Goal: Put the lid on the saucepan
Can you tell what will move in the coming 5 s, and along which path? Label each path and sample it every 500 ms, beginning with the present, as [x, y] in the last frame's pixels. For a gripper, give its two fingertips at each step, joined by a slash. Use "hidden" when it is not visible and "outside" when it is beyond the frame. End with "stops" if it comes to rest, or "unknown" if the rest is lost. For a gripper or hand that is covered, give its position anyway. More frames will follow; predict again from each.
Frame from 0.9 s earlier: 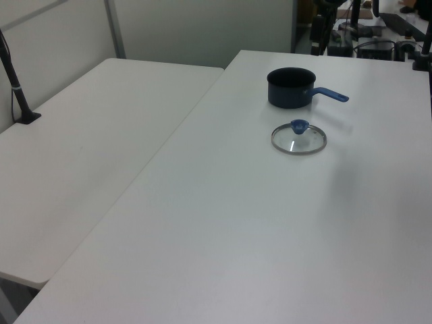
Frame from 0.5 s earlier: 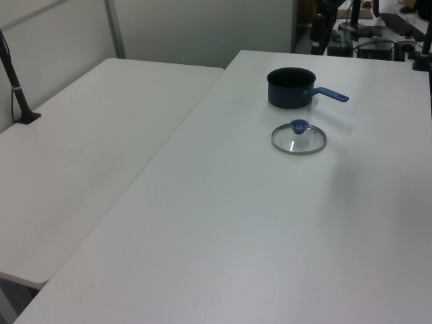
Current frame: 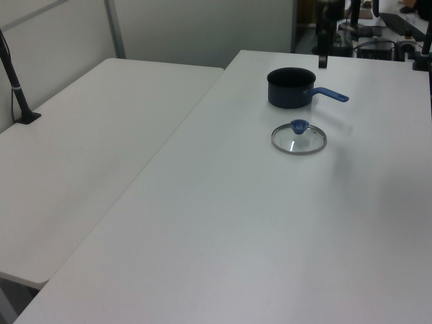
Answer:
glass lid with blue knob: [299, 138] [299, 138] [298, 138] [293, 130] [280, 87] [284, 69] [287, 70] [292, 74] stops
gripper: [328, 56]/[323, 69] [318, 106]/[307, 121] [302, 124]/[292, 139] [298, 121]/[290, 130] [283, 69]/[275, 78] [289, 58]/[282, 67] [291, 59]/[285, 68] [294, 64]/[289, 74] [296, 56]/[288, 72] [308, 32]/[294, 44] [332, 35]/[316, 46]

